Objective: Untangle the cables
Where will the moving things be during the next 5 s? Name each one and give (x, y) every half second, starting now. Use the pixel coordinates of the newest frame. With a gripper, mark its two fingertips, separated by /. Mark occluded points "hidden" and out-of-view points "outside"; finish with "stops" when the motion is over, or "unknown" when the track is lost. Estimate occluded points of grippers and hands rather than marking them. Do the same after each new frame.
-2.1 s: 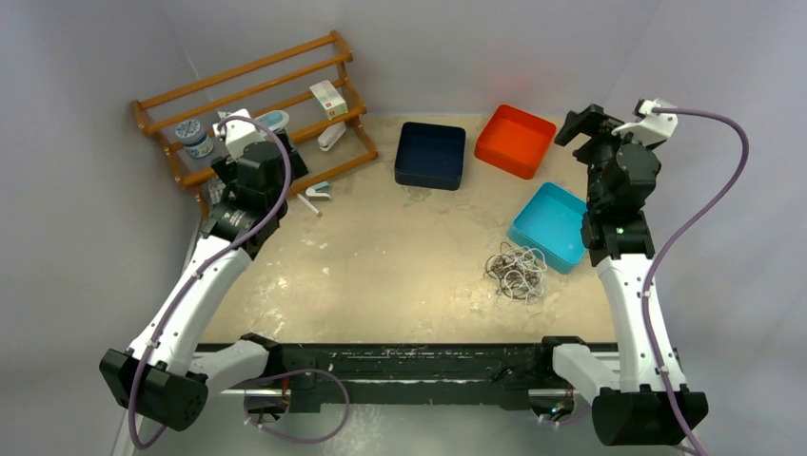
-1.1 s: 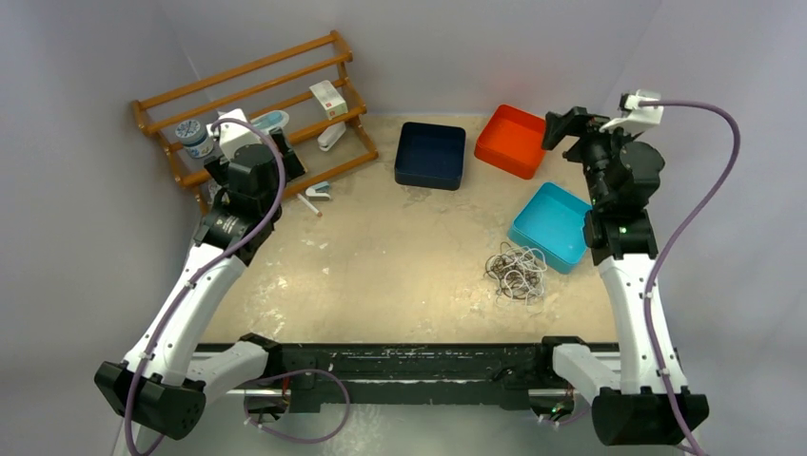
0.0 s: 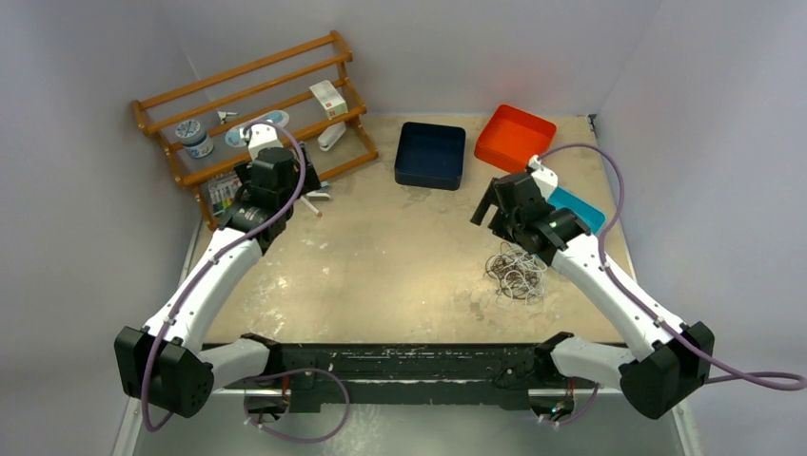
tangled bundle of dark cables: (514, 272) (514, 274) (510, 270) (475, 256) (422, 243) (409, 239) (409, 239) (409, 239) (409, 239) (412, 237) (415, 234)
white cable: (518, 272) (518, 275) (513, 273) (479, 258) (427, 241) (412, 236) (412, 236) (412, 236) (412, 236) (418, 224) (422, 214)
white cable: (517, 268) (517, 271) (511, 269) (477, 254) (425, 237) (411, 232) stops
robot's left gripper: (270, 183)/(308, 171) (273, 184)/(310, 172) (273, 184)/(310, 172) (271, 184)/(308, 172) (269, 186)/(306, 174) (277, 186)/(315, 175) (305, 193)/(339, 185) (308, 193)/(340, 185) (306, 191)/(339, 183) (314, 178)/(346, 171) (352, 183)/(382, 184)
robot's right gripper: (479, 215)/(514, 231) (504, 240)/(535, 262) (499, 260)/(528, 278) (466, 249)/(491, 255) (396, 228)/(425, 226) (427, 224)/(453, 223) (427, 256)/(445, 251) (421, 258)/(431, 254) (427, 254)/(427, 254) (427, 208)/(427, 208) (423, 181)/(423, 181)

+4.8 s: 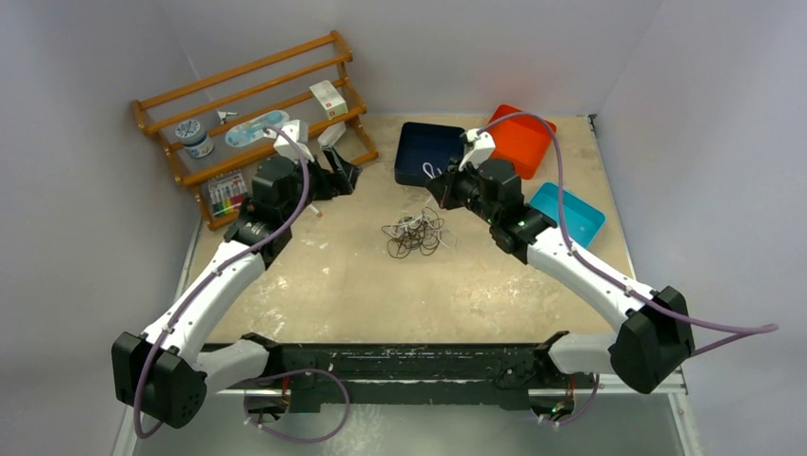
white cable: (424, 214) (417, 214) (417, 214) (416, 212) (417, 207) (418, 201) (423, 188) (430, 173) (443, 159) (470, 138) (517, 117)
robot's left gripper: (331, 171)/(361, 168) (373, 213)/(400, 224) (397, 209)/(420, 230) (412, 208)/(428, 223) (414, 215)/(424, 222) (412, 220)/(419, 225) (410, 224)/(416, 228) (408, 228)/(414, 231) (410, 232)/(411, 233) (407, 234)/(408, 235) (402, 236)/(403, 236)
robot's right gripper: (427, 183)/(427, 183) (416, 190)/(416, 190) (415, 189)/(415, 189) (412, 187)/(412, 187) (413, 176)/(413, 176) (411, 164)/(411, 164) (420, 137)/(420, 137) (433, 110)/(433, 110) (447, 93)/(447, 93) (501, 47)/(501, 47) (554, 30)/(554, 30)

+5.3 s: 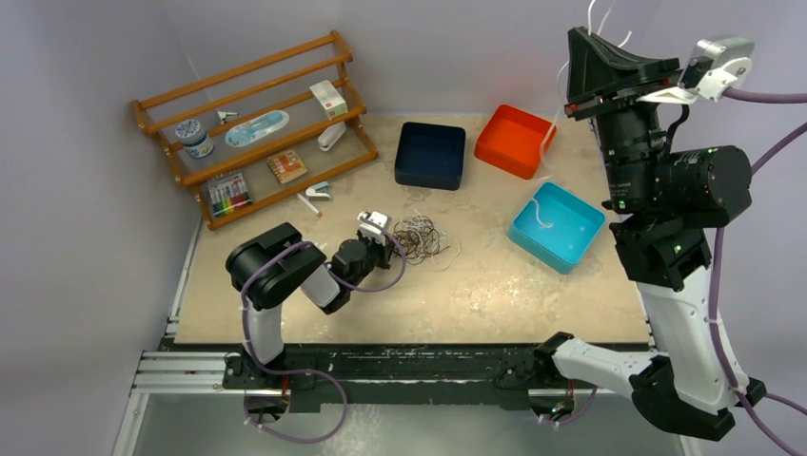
white cable: (561, 103) (510, 116) (485, 132) (459, 105) (440, 98) (436, 123) (434, 140) (431, 154) stops
robot's left gripper: (397, 238)/(398, 238) (389, 215)/(402, 221) (338, 189)/(368, 184) (313, 194)/(347, 188) (309, 196)/(343, 191) (311, 197)/(345, 195) (315, 200)/(349, 200) stops
robot's right gripper: (578, 24)/(578, 24) (544, 50)/(544, 50) (491, 63)/(491, 63) (473, 15)/(473, 15) (450, 19)/(450, 19) (443, 69)/(443, 69) (429, 112)/(429, 112) (423, 141)/(424, 141) (420, 140)/(423, 138) (416, 148)/(424, 144) (430, 151)/(440, 147)

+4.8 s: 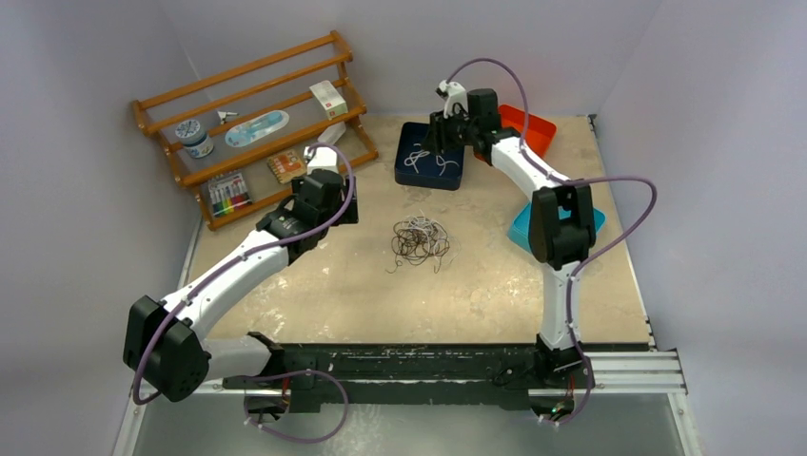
white cable: (421, 234) (421, 234) (421, 234) (421, 234) (421, 234) (420, 229) (418, 218) (421, 193) (439, 166) (470, 146) (509, 136)
robot's left gripper: (318, 205)/(351, 205) (340, 211)/(370, 211) (385, 211)/(409, 212) (390, 228)/(411, 230) (387, 233)/(408, 234) (387, 232)/(407, 234) (393, 236)/(398, 236) (393, 236)/(396, 236) stops
robot's right gripper: (422, 146)/(432, 142) (445, 163)/(457, 159) (446, 209)/(456, 206) (413, 209)/(421, 207) (409, 214)/(415, 211) (416, 216)/(416, 216) (416, 176)/(416, 176) (437, 122)/(437, 122) (474, 80)/(474, 80) (552, 34)/(552, 34) (613, 26)/(613, 26)

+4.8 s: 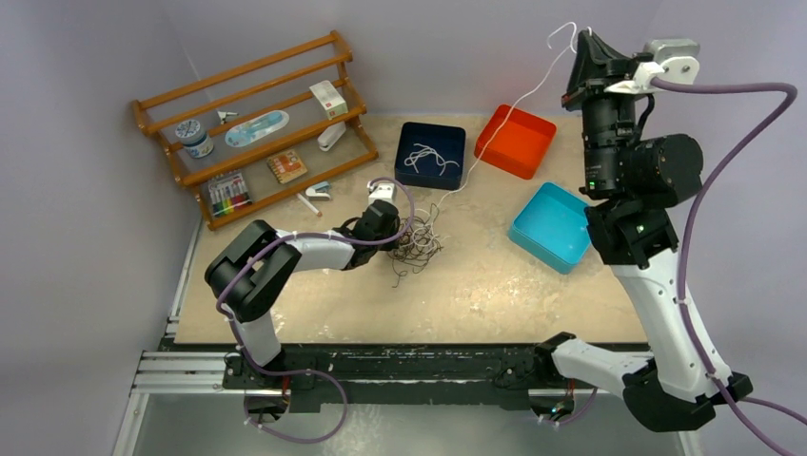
white cable: (490, 140) (541, 134) (557, 133) (519, 133) (465, 149) (441, 157) (440, 159) (439, 162) (439, 172) (437, 187) (437, 190)
robot's left gripper: (391, 235)/(393, 236) (387, 235)/(389, 235) (379, 234)/(381, 234) (367, 232)/(381, 233) (387, 201)/(405, 205) (414, 197)/(436, 214) (425, 194)/(435, 202) (422, 188)/(423, 189) (418, 210)/(419, 211) stops
robot's right gripper: (589, 28)/(589, 28) (674, 29)/(674, 29) (705, 37)/(705, 37) (557, 46)/(557, 46) (485, 64)/(485, 64) (473, 74)/(473, 74) (467, 80)/(467, 80) (473, 92)/(473, 92) (489, 131)/(489, 131) (487, 178)/(487, 178) (502, 157)/(520, 160)

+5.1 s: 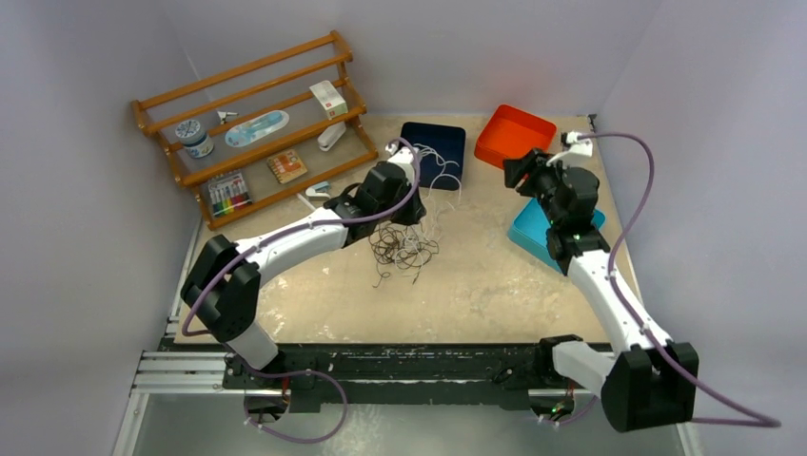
white cable: (438, 191) (443, 185) (442, 182) (440, 178) (440, 168) (442, 147) (434, 147) (425, 147) (421, 158) stops
robot's left gripper: (424, 211)/(425, 212) (436, 195)/(437, 195) (437, 192)/(438, 192) (434, 187)/(435, 187) (435, 171)/(437, 171) (433, 141)/(434, 141) (418, 140)/(419, 141) (400, 142)/(402, 142) (399, 149)/(401, 149) (402, 150)/(404, 151) (397, 160)/(402, 161)
robot's right gripper: (505, 160)/(524, 163) (469, 209)/(483, 202) (427, 217)/(439, 206) (412, 199)/(418, 193) (402, 209)/(404, 207) (400, 256)/(403, 254) (419, 228)/(431, 218) (449, 183)/(471, 177) (437, 163)/(457, 158) (428, 161)/(435, 160) (441, 144)/(441, 144)

